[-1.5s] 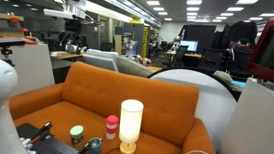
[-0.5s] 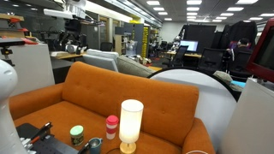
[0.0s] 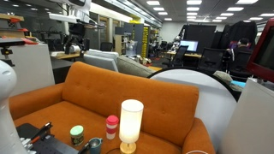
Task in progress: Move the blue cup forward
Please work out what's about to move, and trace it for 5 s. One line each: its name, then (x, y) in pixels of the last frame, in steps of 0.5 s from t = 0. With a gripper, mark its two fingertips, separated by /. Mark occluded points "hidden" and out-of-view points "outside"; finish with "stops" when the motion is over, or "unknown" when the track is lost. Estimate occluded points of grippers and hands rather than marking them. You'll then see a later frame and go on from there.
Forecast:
gripper: (82, 58)/(68, 54) (92, 76)/(81, 72) (92, 76)/(81, 71) (100, 85)/(92, 78) (99, 99)/(94, 91) (99, 102)/(93, 93) (94, 121)/(91, 111) (94, 120)/(91, 110) (92, 123)/(88, 112) (89, 131)/(87, 120) (90, 130)/(87, 119)

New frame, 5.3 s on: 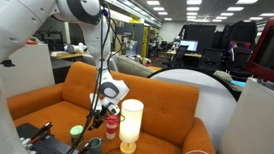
gripper: (90, 130)/(88, 119) (88, 135)/(86, 124) (85, 138)/(82, 127) (86, 139)/(84, 128) (89, 142)/(86, 131) (88, 142)/(85, 132) (89, 142)/(85, 132) (90, 141)/(87, 132) (90, 142)/(86, 133) (90, 142)/(86, 133) (95, 141)/(90, 132)

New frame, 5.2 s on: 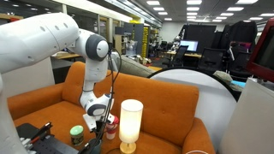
blue cup: (95, 146) (95, 146) (95, 147) (94, 146) (90, 141) (85, 135) (88, 118) (88, 112) (90, 114) (92, 120) (92, 126)
gripper: (96, 141)/(92, 133) (96, 144)/(91, 135) (94, 144)/(91, 139) (93, 142)/(92, 141) (91, 142)/(90, 141) (83, 131)/(83, 130) (86, 114)/(85, 113) (86, 109)/(85, 108) (88, 110)/(87, 110) (89, 117)/(89, 117) (90, 123)/(89, 123)

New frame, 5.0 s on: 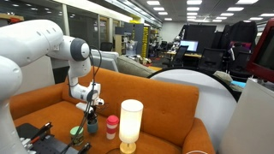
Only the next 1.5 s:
gripper: (90, 123)/(89, 123) (90, 125)/(89, 124) (89, 123)/(83, 122) (89, 124)/(83, 122)

